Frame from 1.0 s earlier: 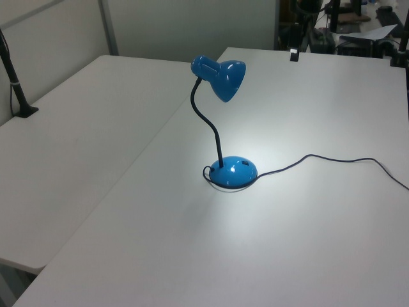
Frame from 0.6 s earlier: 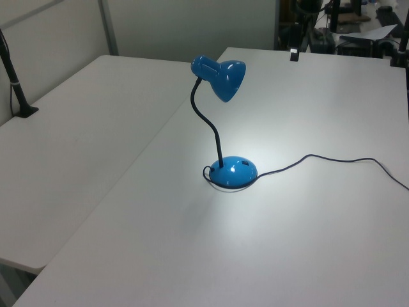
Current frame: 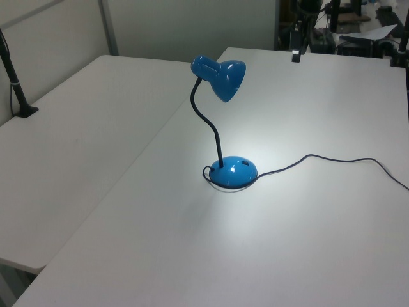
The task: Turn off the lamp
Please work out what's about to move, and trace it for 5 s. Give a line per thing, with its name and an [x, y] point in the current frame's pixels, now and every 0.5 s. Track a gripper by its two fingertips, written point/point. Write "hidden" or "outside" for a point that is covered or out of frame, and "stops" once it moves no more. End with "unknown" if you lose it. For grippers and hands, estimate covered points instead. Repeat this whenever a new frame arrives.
gripper: [301, 54]/[296, 62] [298, 70]/[298, 70] [276, 116]/[276, 116] [261, 143]/[261, 143] [254, 157]/[254, 157] [249, 161]/[249, 161] [249, 160]/[249, 160] [248, 162]/[248, 162] [249, 163]/[249, 163] [254, 164]/[254, 165] [287, 140]/[287, 142]

